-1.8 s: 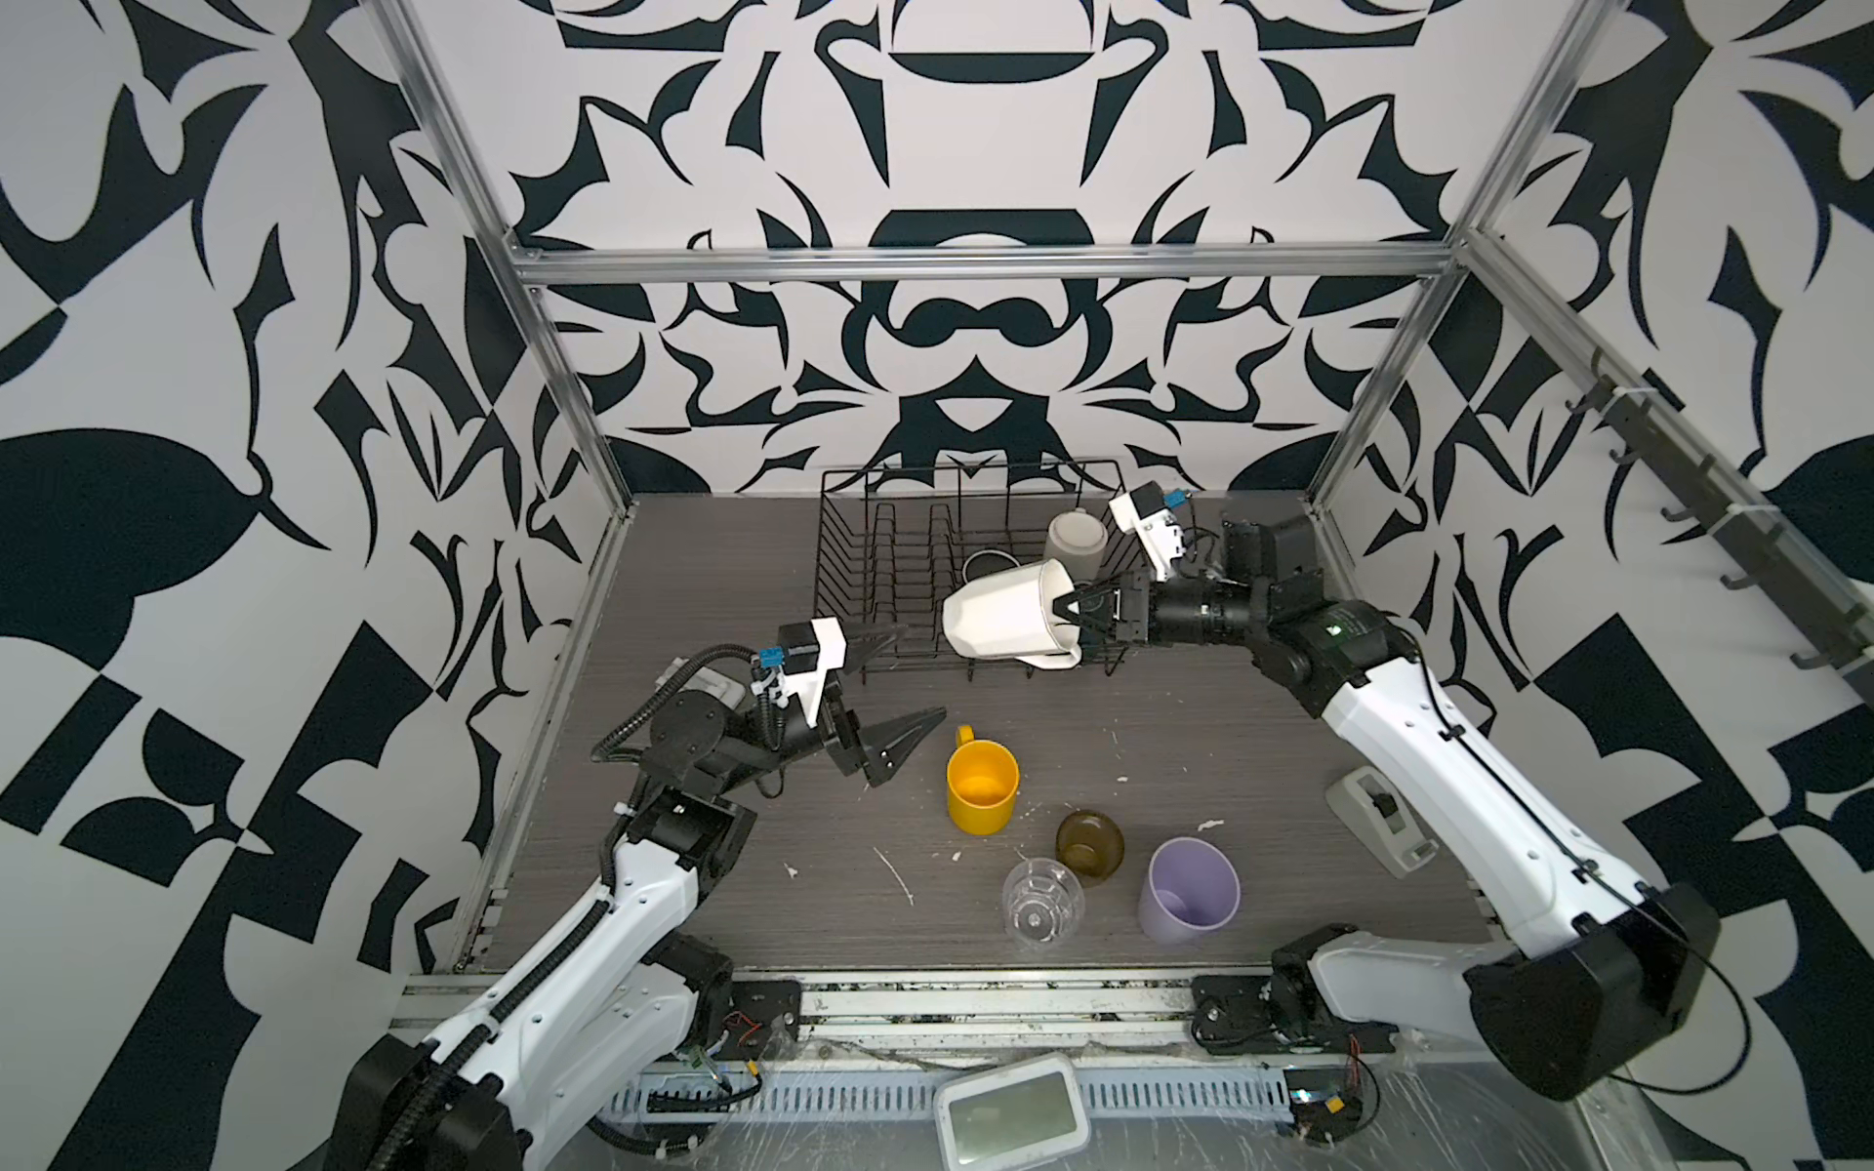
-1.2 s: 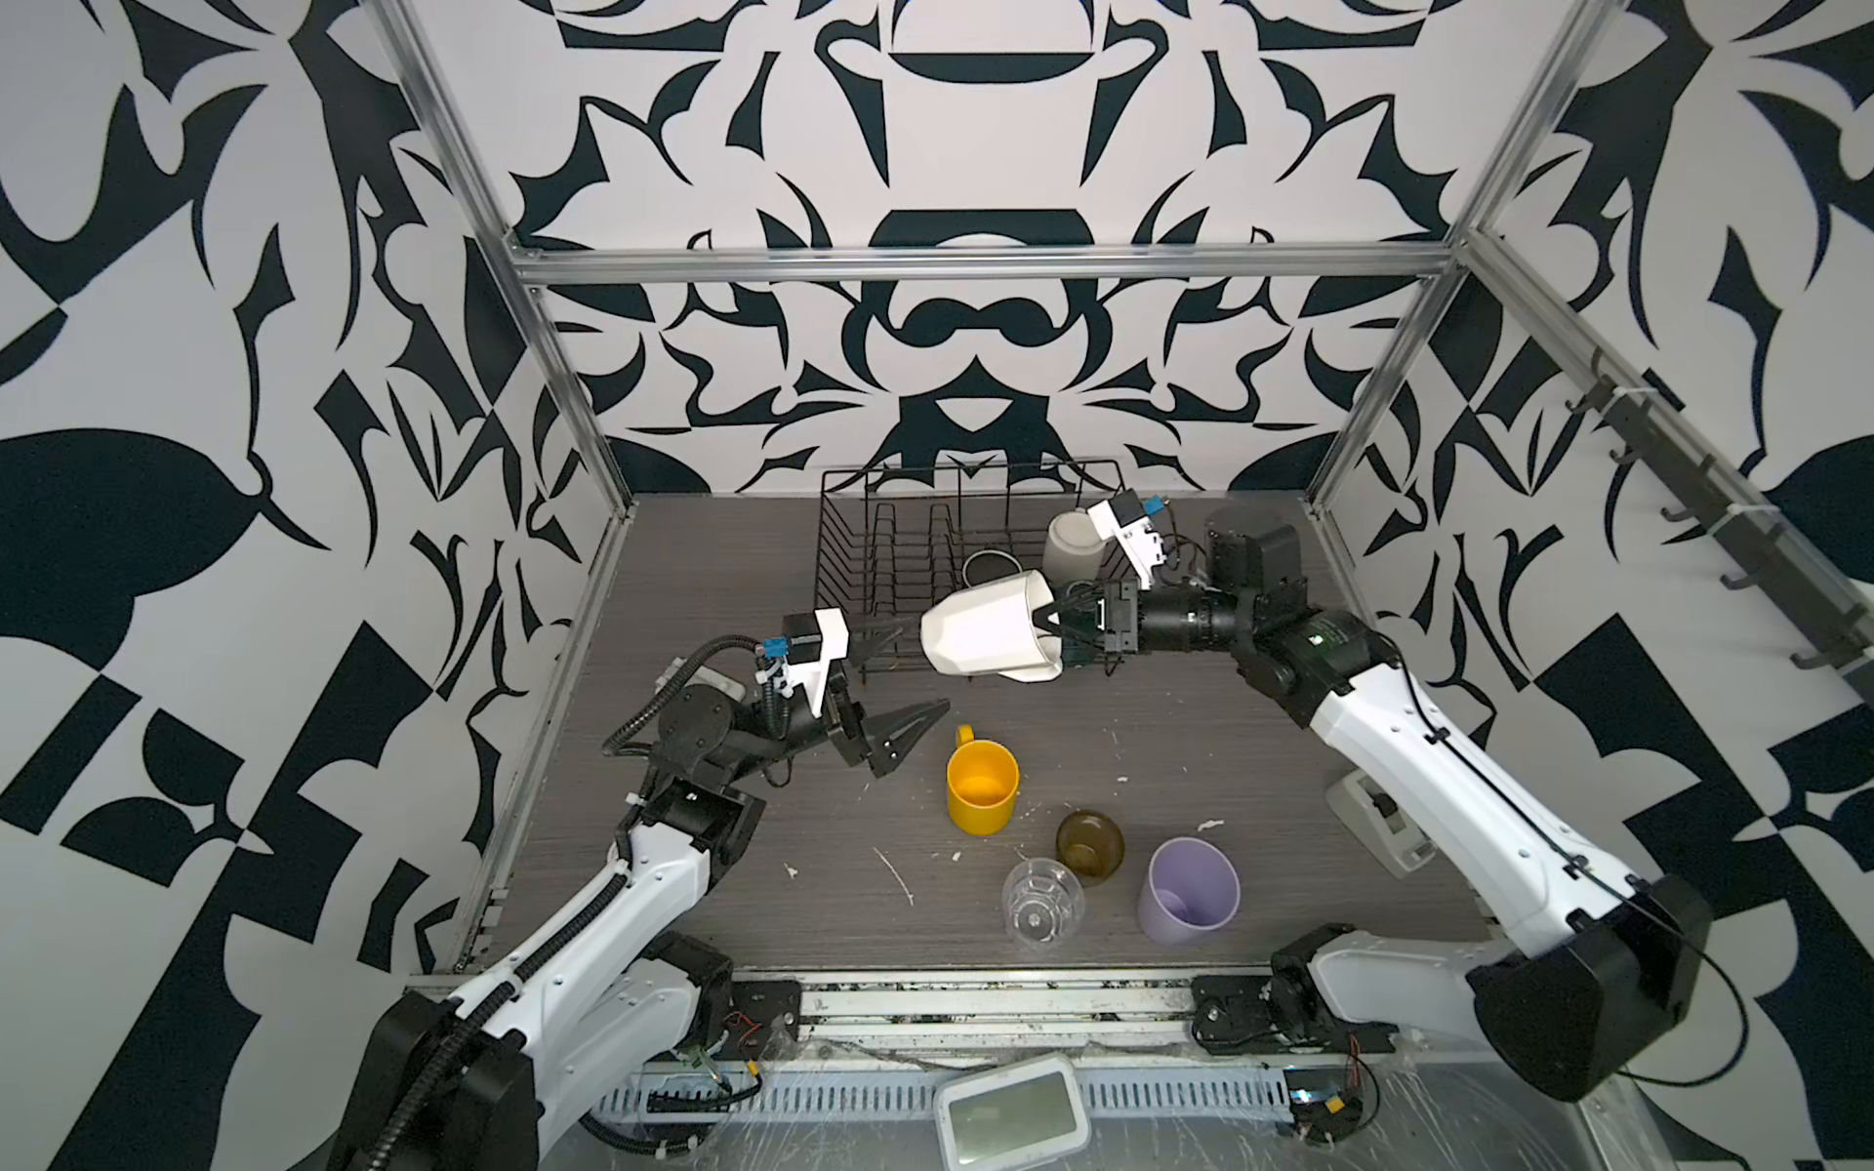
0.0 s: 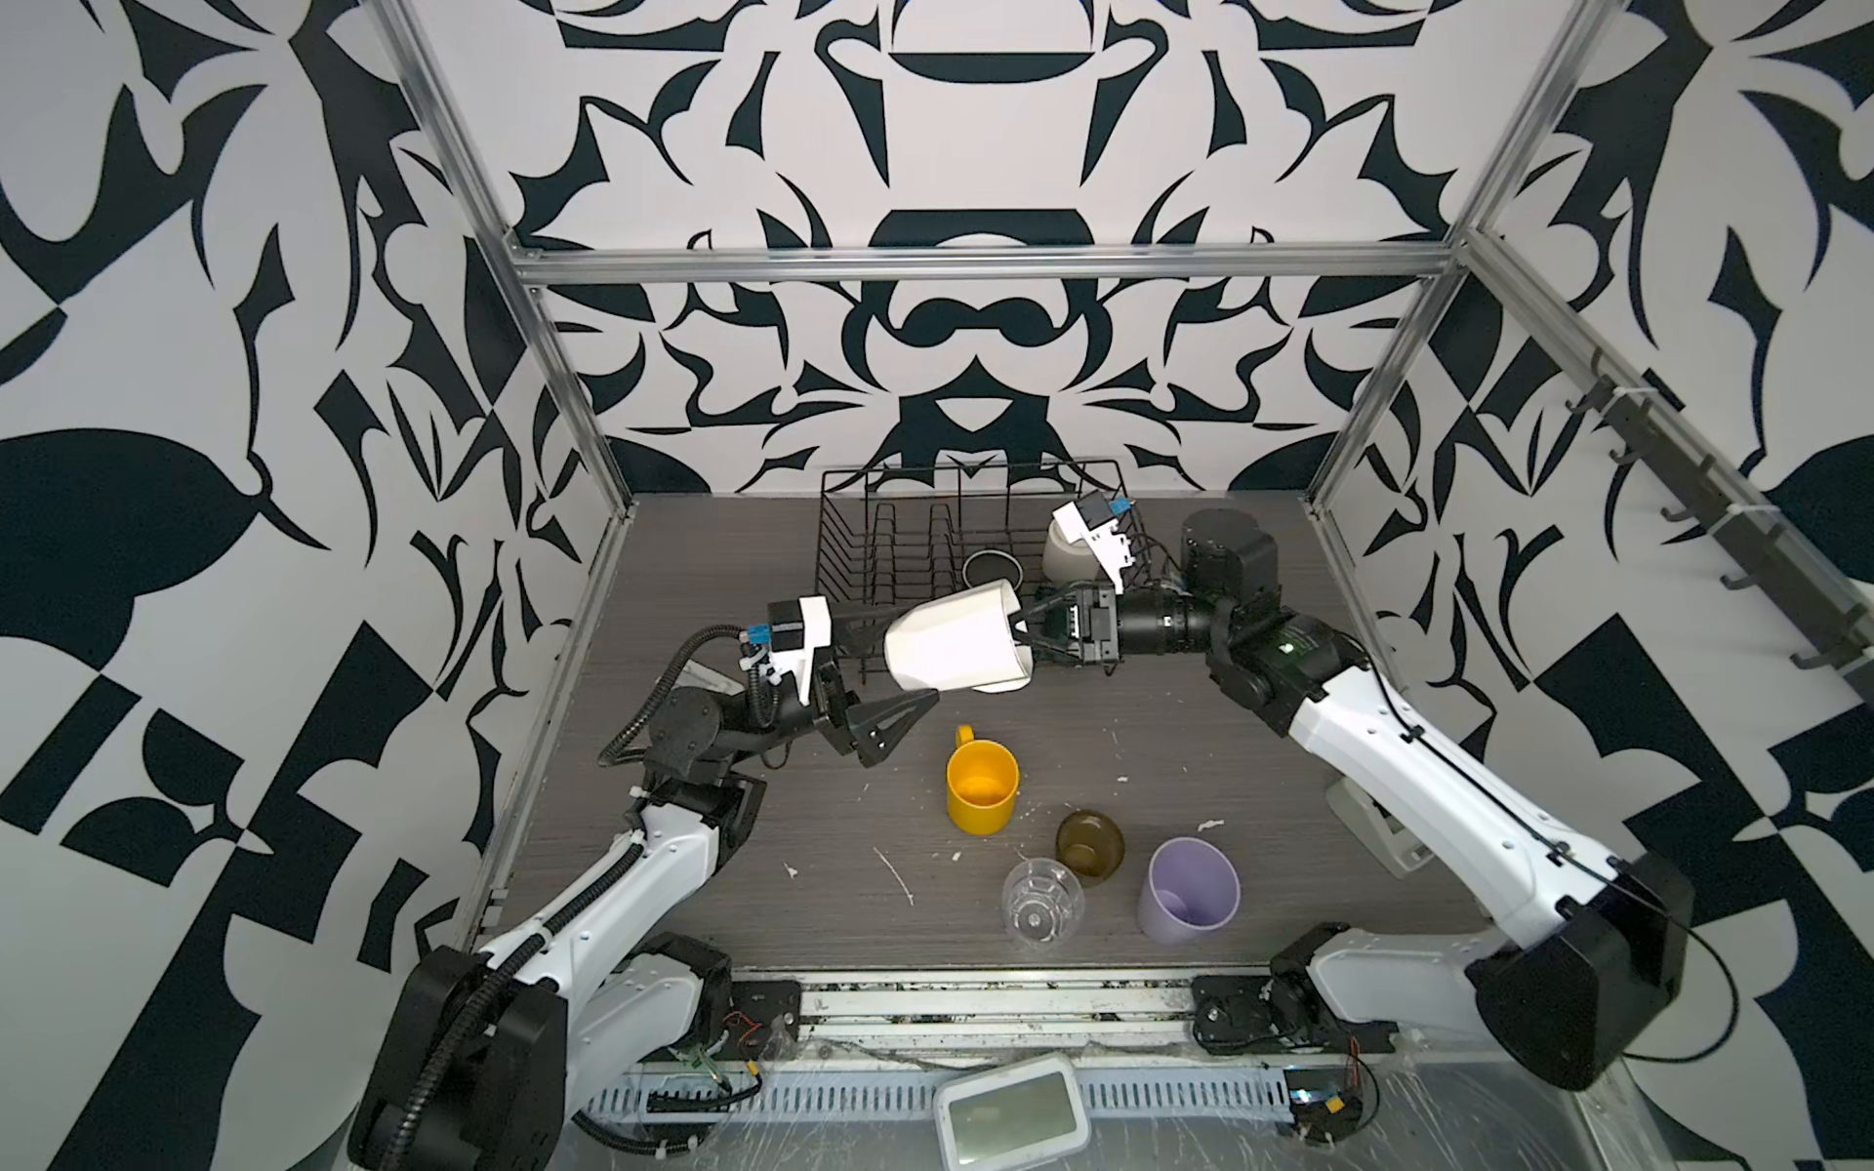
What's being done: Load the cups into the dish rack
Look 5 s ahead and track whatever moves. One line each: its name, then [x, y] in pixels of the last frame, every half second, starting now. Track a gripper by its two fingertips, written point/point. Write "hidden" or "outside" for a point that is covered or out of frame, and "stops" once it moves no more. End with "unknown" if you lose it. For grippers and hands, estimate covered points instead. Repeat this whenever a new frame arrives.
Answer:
white mug: [957, 641] [922, 647] [908, 653] [901, 650] [895, 628] [884, 580] [873, 532] [864, 510] [870, 513] stops
robot's left gripper: [908, 607]/[936, 683] [909, 607]/[932, 683] [912, 611]/[930, 689] [914, 614]/[927, 678] [913, 607]/[924, 669] [912, 594]/[922, 657] [861, 502]/[903, 541] [832, 498]/[889, 521] stops
robot's right gripper: [1003, 628]/[1004, 628] [969, 635]/[969, 635] [952, 639]/[953, 640] [943, 639]/[943, 639] [941, 634]/[941, 635] [943, 622]/[944, 624] [1048, 592]/[1063, 599] [1105, 622]/[1147, 620] [1115, 652]/[1161, 650] [1114, 665]/[1162, 663] [1114, 669]/[1161, 669]

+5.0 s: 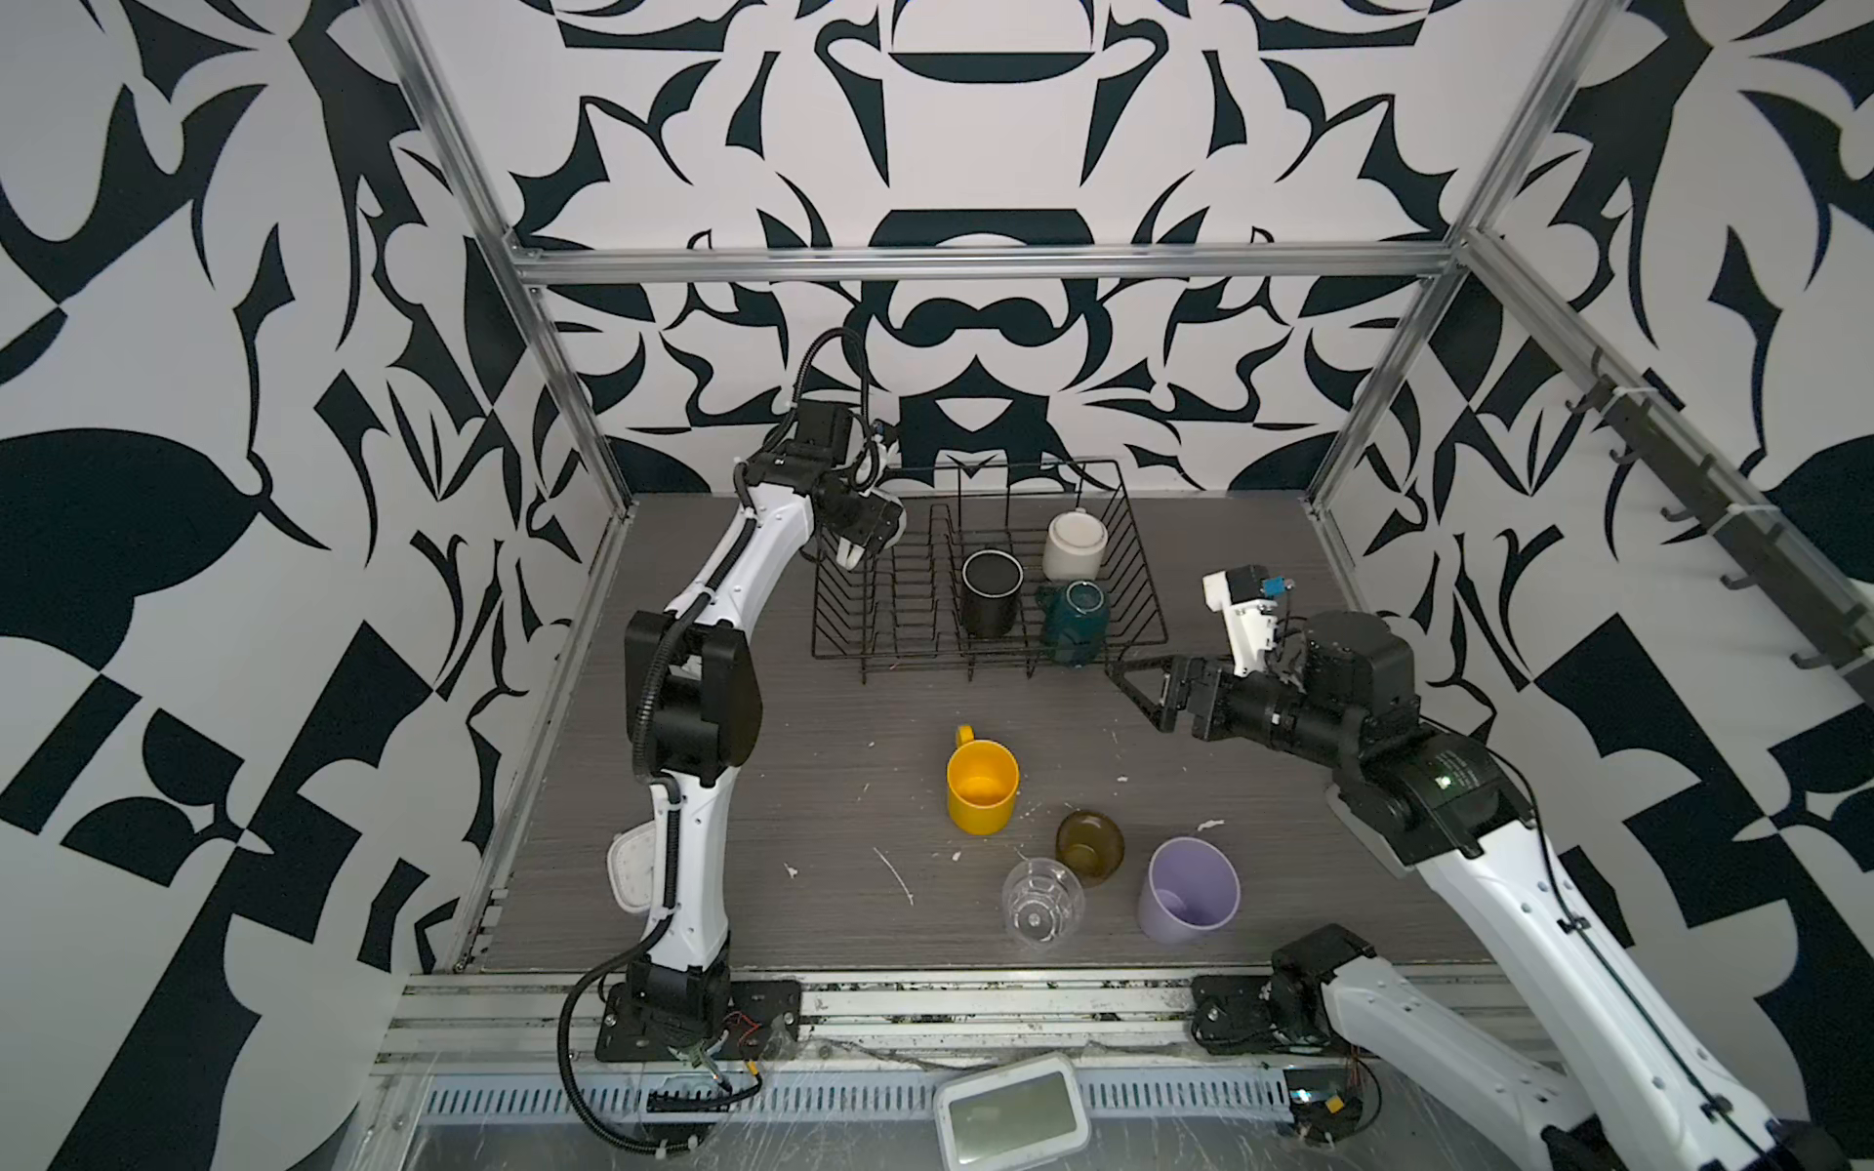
yellow mug: [981, 782] [981, 782] [981, 782] [981, 782] [981, 782] [981, 782] [981, 782] [981, 782] [981, 782] [976, 772] [990, 741]
robot's left gripper: [845, 502]/[892, 527] [848, 511]/[893, 536] [853, 517]/[897, 542] [857, 524]/[901, 548] [849, 521]/[901, 550] [831, 453]/[896, 478] [741, 427]/[813, 426] [703, 523]/[776, 511] [688, 523]/[764, 510] [680, 526]/[757, 511] [721, 528]/[786, 516]
robot's right gripper: [1114, 669]/[1161, 669] [1113, 670]/[1160, 670] [1103, 669]/[1150, 670] [1098, 663]/[1143, 665] [1096, 662]/[1140, 664] [1100, 665]/[1146, 666] [1043, 735]/[1091, 722] [1012, 764]/[1058, 750] [1001, 773]/[1029, 765] [1004, 768]/[1008, 767] [1024, 731]/[1028, 730]

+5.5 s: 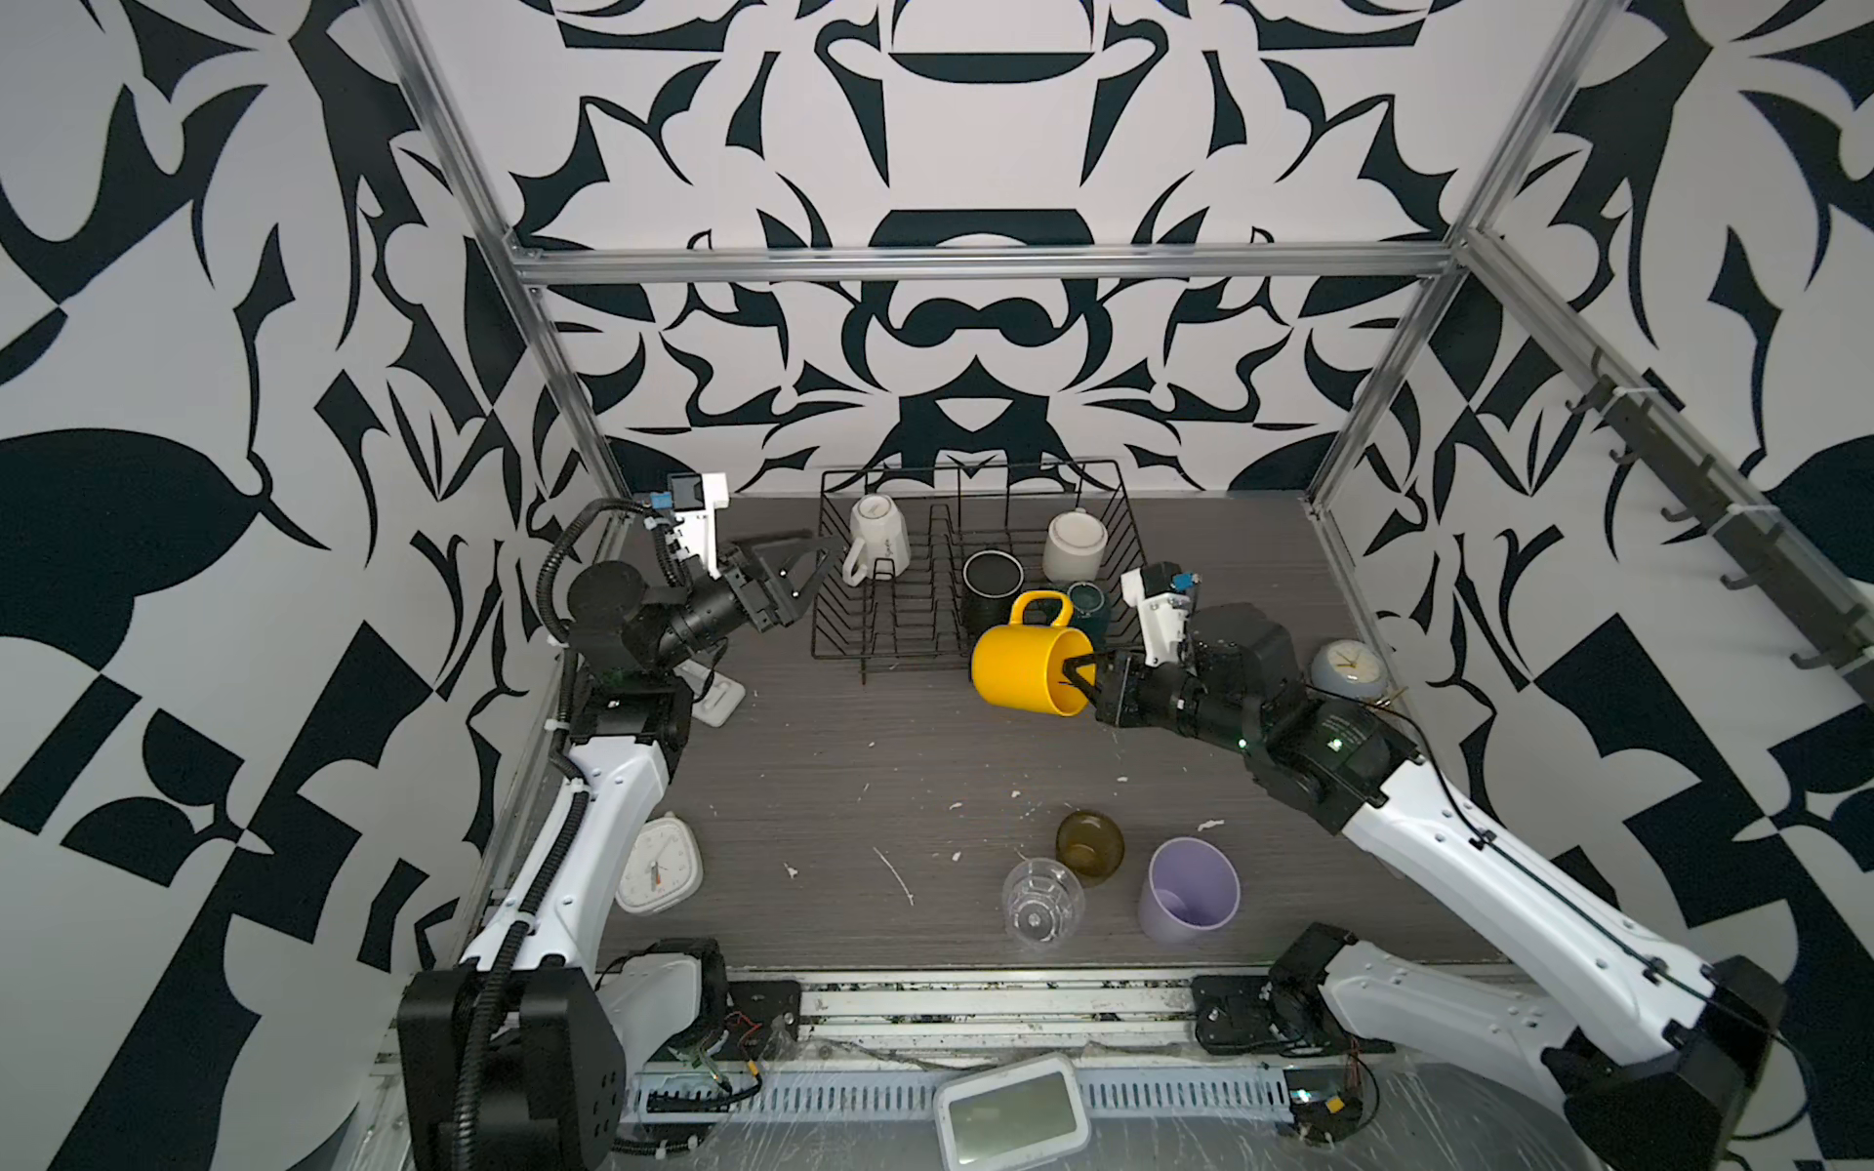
yellow mug: [1034, 662] [997, 657] [978, 649] [962, 642] [955, 633] [944, 621] [938, 618] [939, 620] [923, 608] [877, 539] [868, 532]
robot's left gripper: [809, 530]/[839, 539] [905, 567]/[914, 595] [934, 591]/[935, 627] [943, 603]/[939, 641] [968, 616]/[956, 651] [972, 614]/[957, 642] [966, 612]/[952, 636] [968, 612]/[953, 638] [952, 603]/[938, 623] [875, 524]/[896, 520] [818, 583]/[867, 554]
robot's right gripper: [1065, 667]/[1068, 667] [1027, 660]/[1029, 660] [1008, 649]/[1009, 649] [992, 642]/[994, 641] [987, 632]/[988, 632] [972, 624]/[972, 623] [964, 621]/[966, 620] [969, 623]/[970, 622] [982, 613]/[994, 607] [1058, 624]/[1103, 615] [1101, 647]/[1160, 641]

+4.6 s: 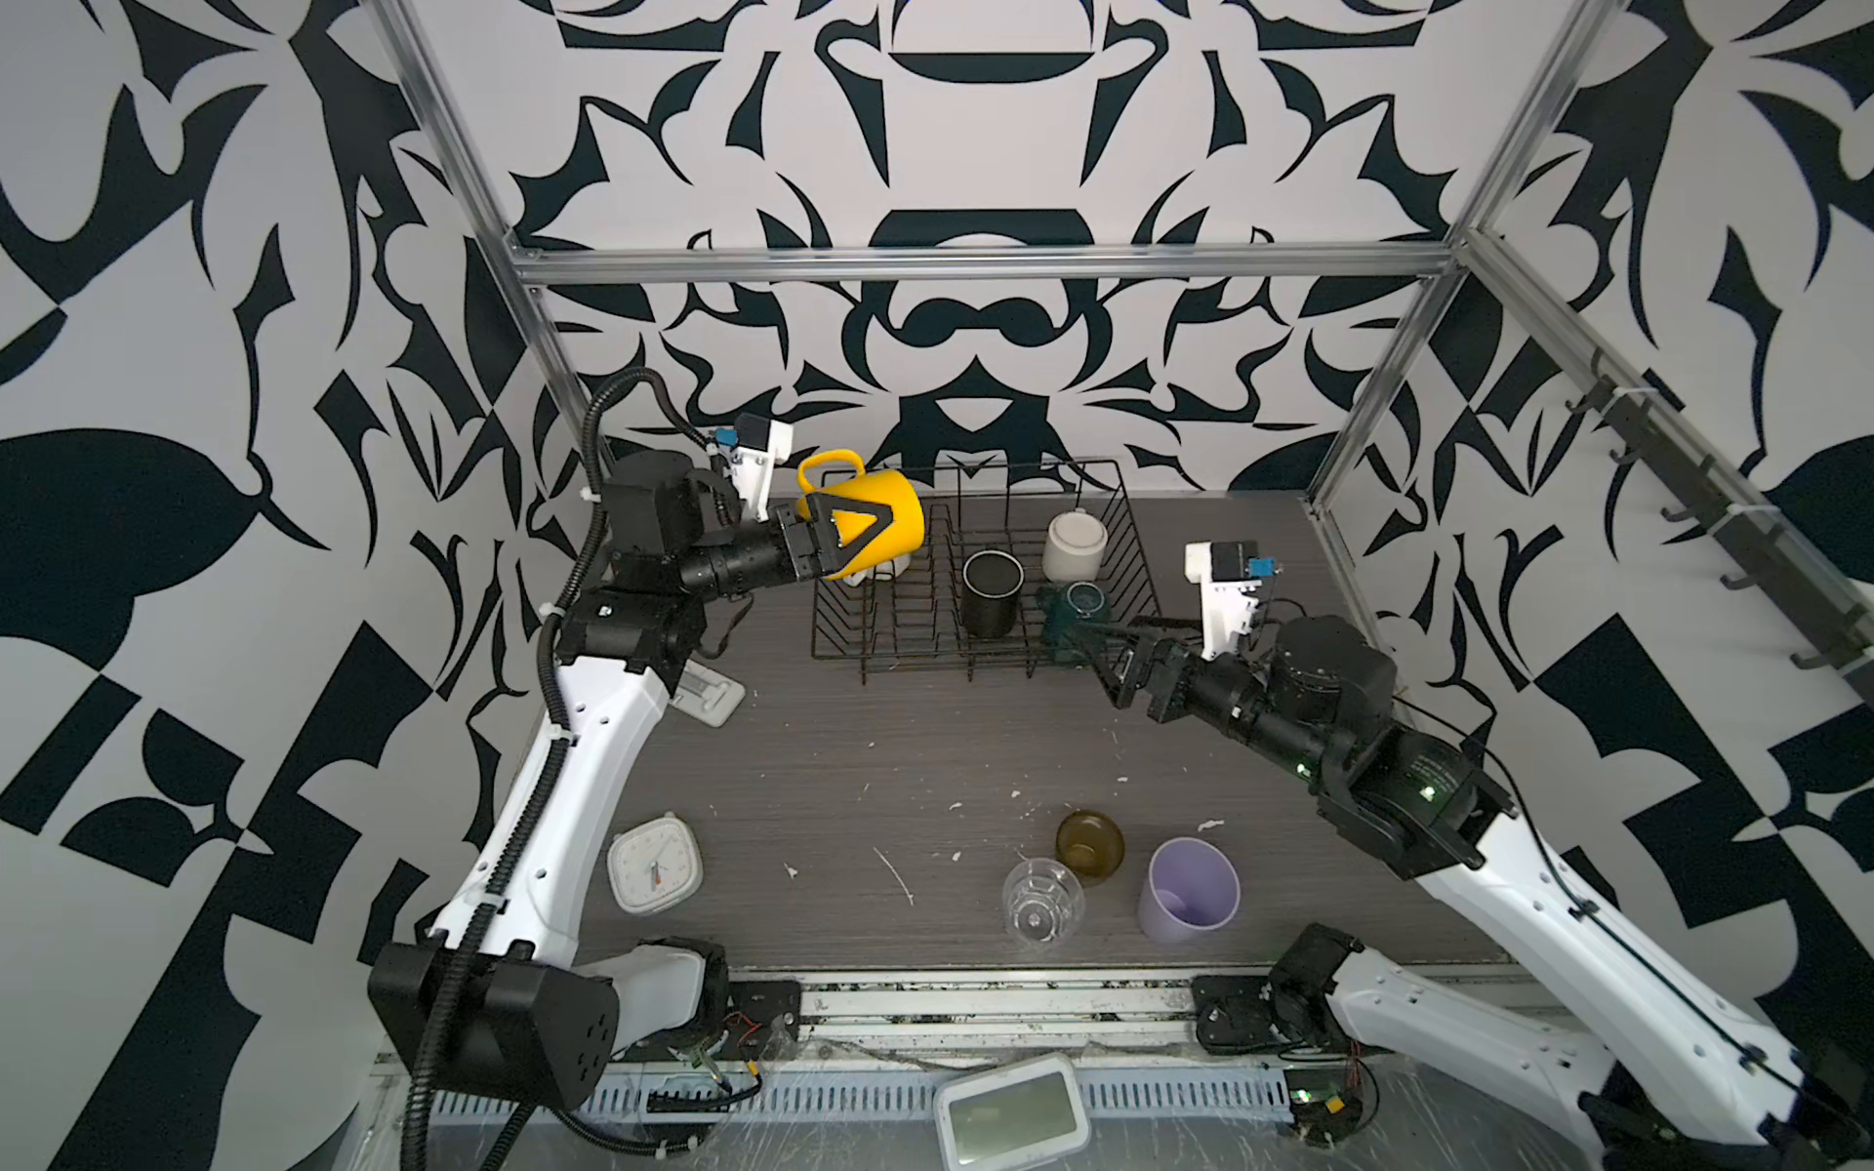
yellow mug: [864, 518] [869, 537] [874, 556] [879, 574] [879, 590] stops
robot's left gripper: [853, 524]/[887, 514] [812, 579]/[863, 549] [832, 587]/[884, 555] [851, 588]/[903, 558] [850, 599]/[900, 569] [853, 617]/[901, 588] [855, 620]/[903, 592] [855, 617]/[910, 584] [846, 572]/[906, 534] [779, 518]/[854, 490] [657, 553]/[738, 523]
robot's right gripper: [1076, 630]/[1128, 623] [1107, 653]/[1167, 646] [1118, 678]/[1187, 661] [1110, 707]/[1179, 685] [1109, 719]/[1178, 695] [1101, 726]/[1169, 702] [1100, 728]/[1167, 703] [1097, 728]/[1164, 703] [1094, 741]/[1144, 720] [1059, 804]/[1090, 777] [1046, 855]/[1071, 828]

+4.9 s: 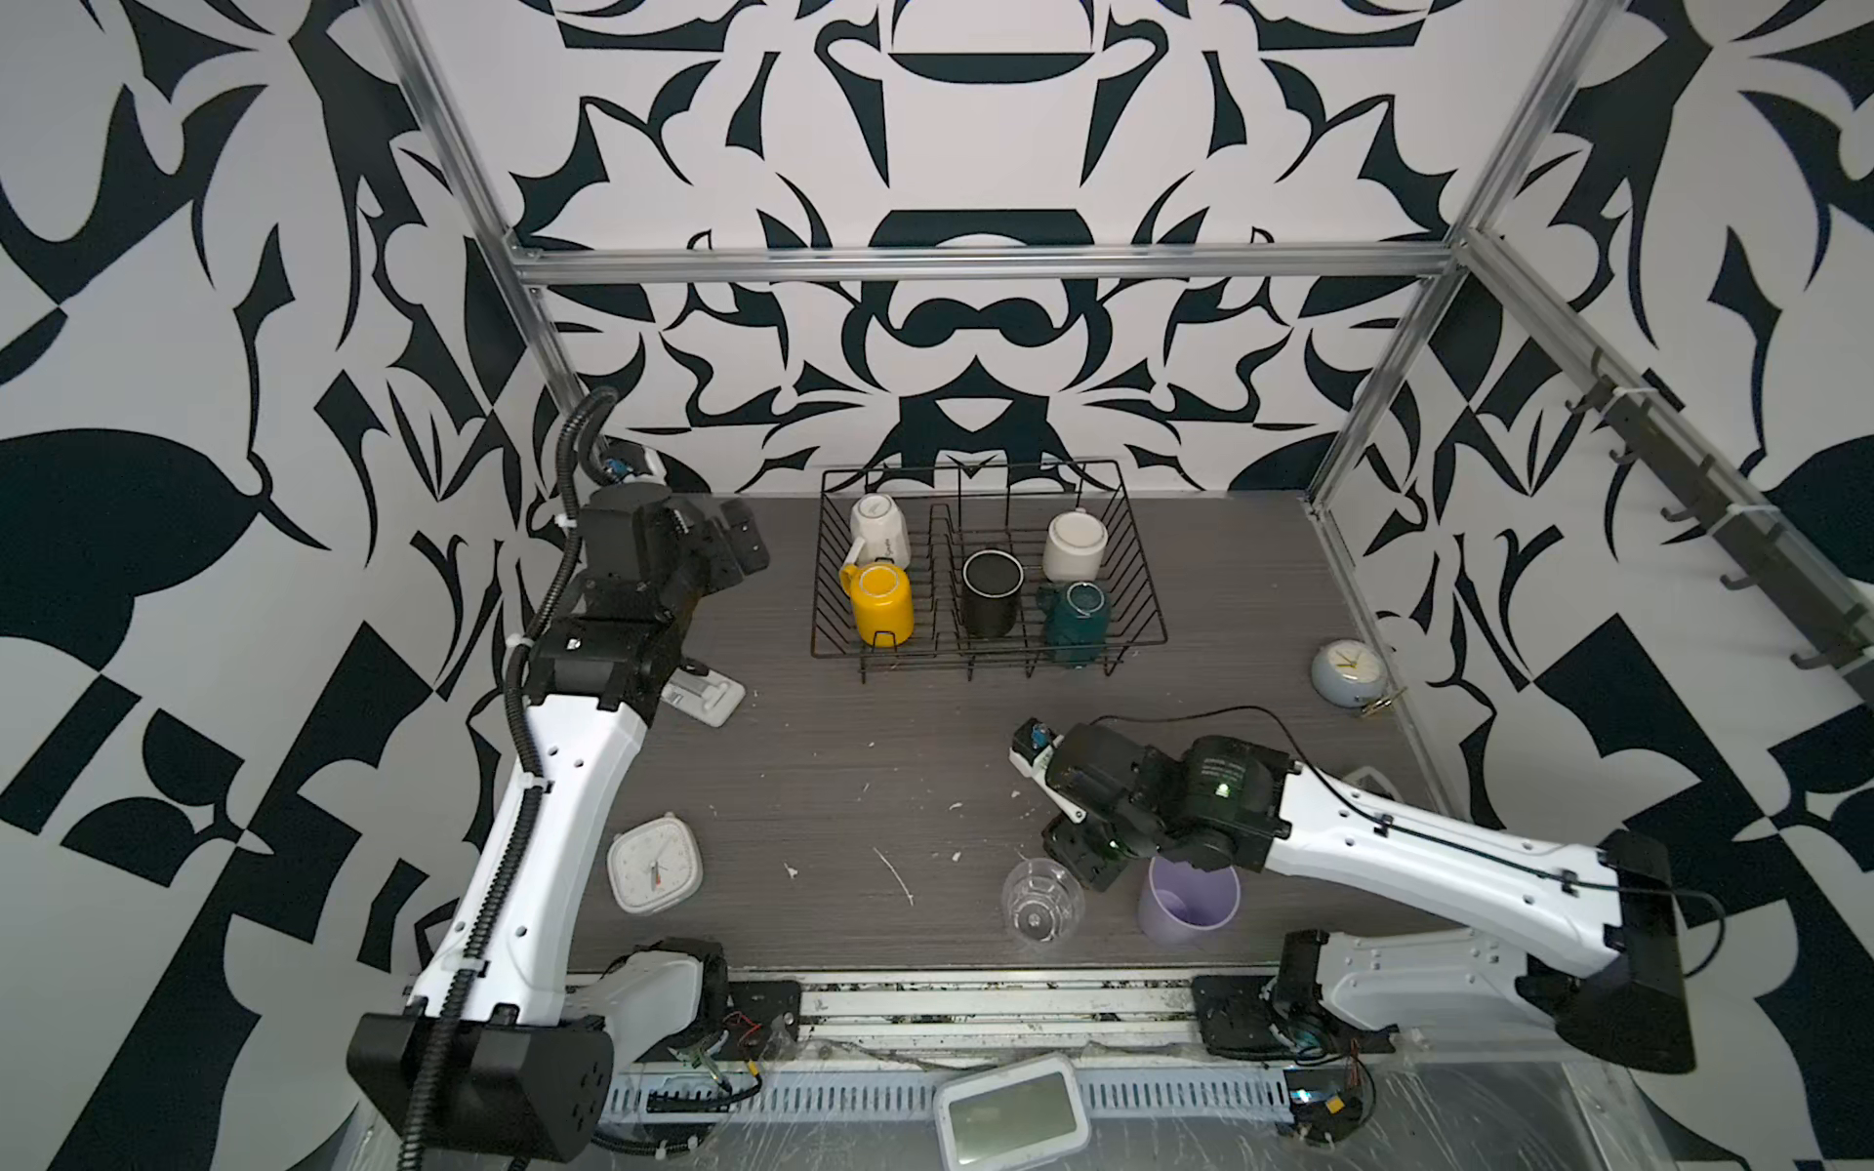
clear glass tumbler: [1043, 899] [1043, 899] [1043, 899] [1043, 899] [1039, 897] [1010, 875] [1002, 821] [1013, 749] [1005, 685] [987, 664] [968, 663]
robot's left gripper: [667, 543]/[749, 514] [650, 576]/[729, 547] [649, 571]/[729, 545] [649, 570]/[730, 544] [653, 570]/[733, 545] [657, 570]/[736, 544] [670, 570]/[744, 545] [739, 553]/[797, 557] [847, 585]/[883, 644] [887, 613]/[919, 690] [904, 626]/[930, 707]
robot's right gripper: [1048, 850]/[1075, 823] [1036, 867]/[1060, 839] [1034, 872]/[1057, 843] [1025, 878]/[1047, 846] [1020, 887]/[1037, 856] [1019, 842]/[1021, 838] [1020, 804]/[1021, 802] [1060, 730]/[1062, 729] [1048, 673]/[1049, 673] [1022, 653]/[1022, 653] [1007, 650]/[1007, 650]

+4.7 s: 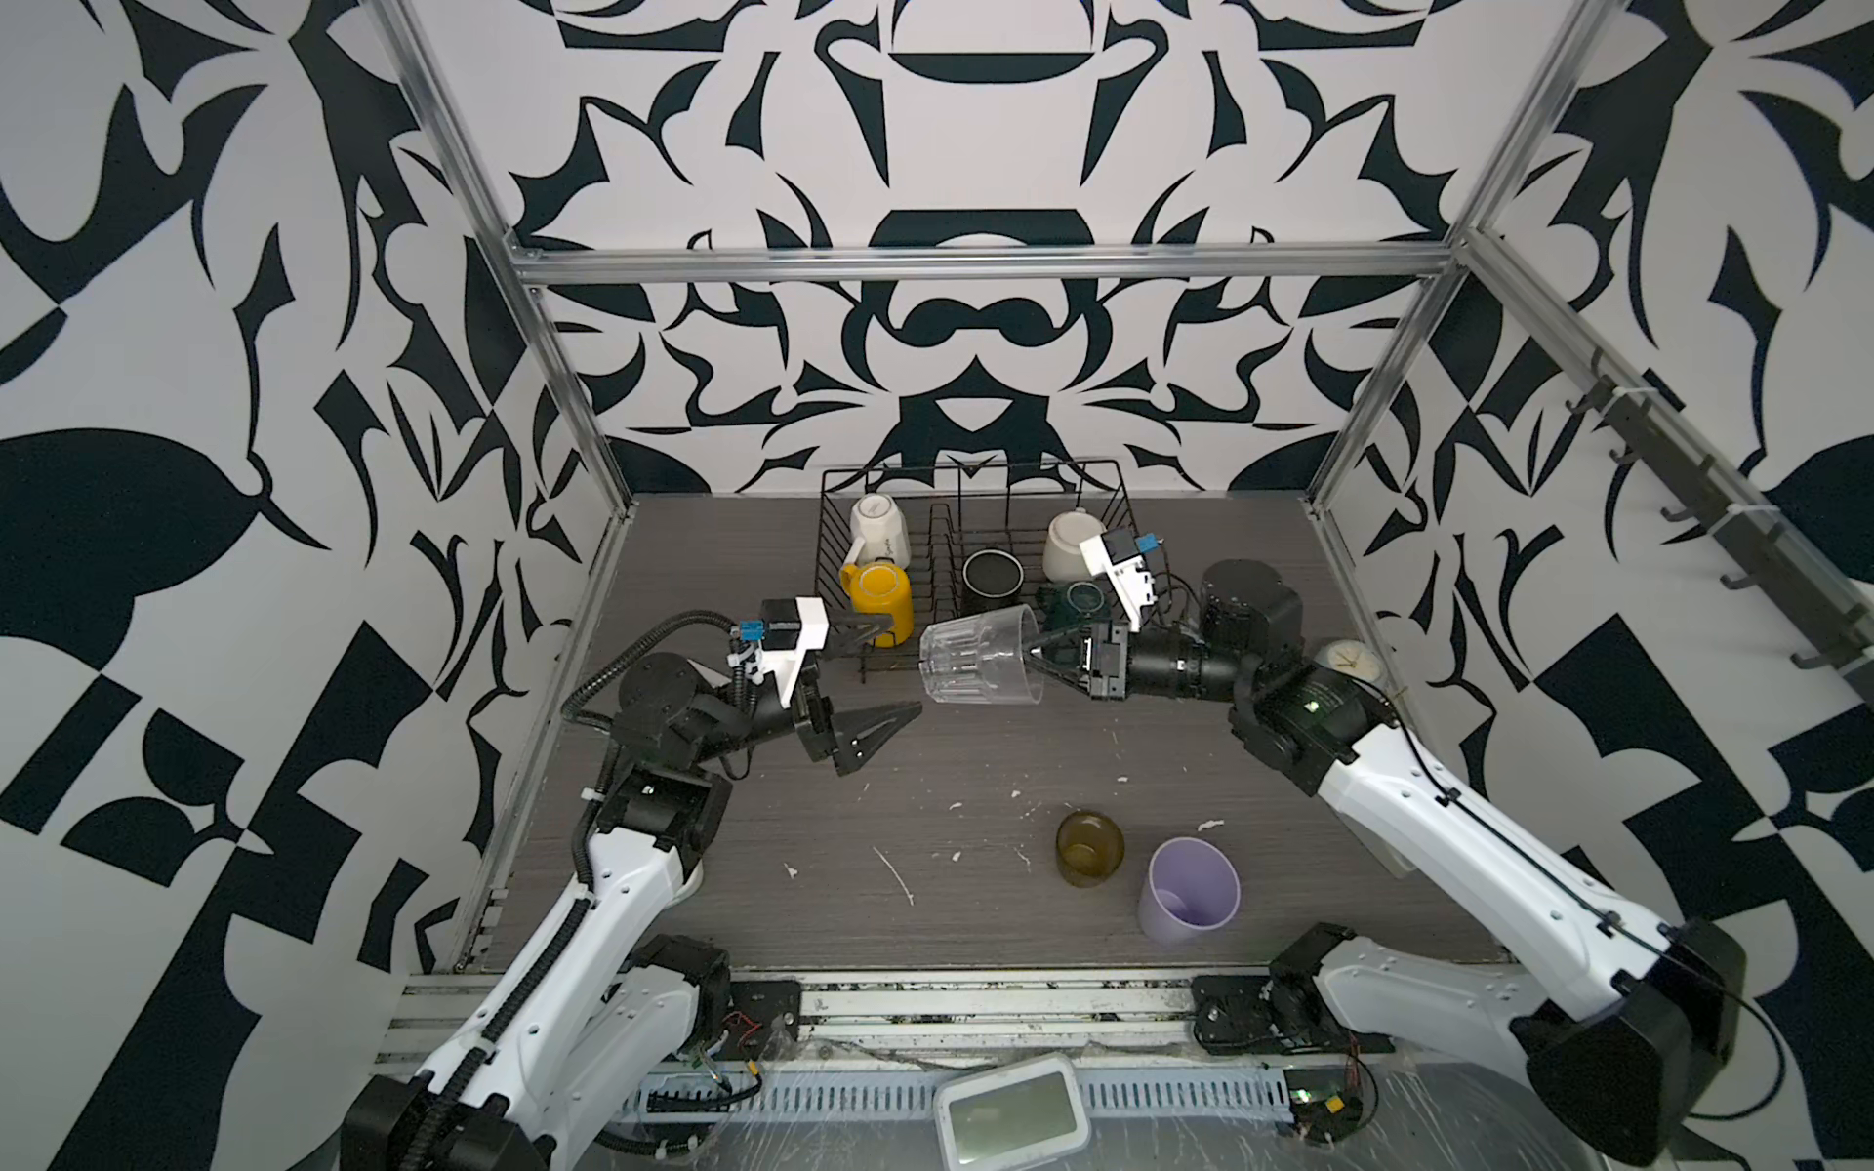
clear glass tumbler: [981, 659] [961, 665] [942, 670] [922, 676] [917, 673] [911, 681] [911, 674] [915, 663] [919, 622] [926, 533] [940, 504]
robot's left gripper: [892, 618]/[922, 699] [911, 629]/[935, 710] [922, 628]/[944, 714] [931, 629]/[949, 716] [935, 628]/[949, 712] [934, 624]/[947, 708] [934, 625]/[946, 705] [933, 620]/[945, 691] [930, 588]/[952, 651] [913, 495]/[959, 520] [921, 502]/[971, 503]
robot's right gripper: [1018, 652]/[1019, 652] [998, 655]/[998, 655] [974, 666]/[974, 666] [959, 669]/[959, 669] [954, 669]/[954, 669] [948, 676]/[948, 676] [947, 672]/[947, 672] [948, 665]/[948, 665] [976, 649]/[980, 652] [1085, 649]/[1120, 646] [1133, 667]/[1190, 661]

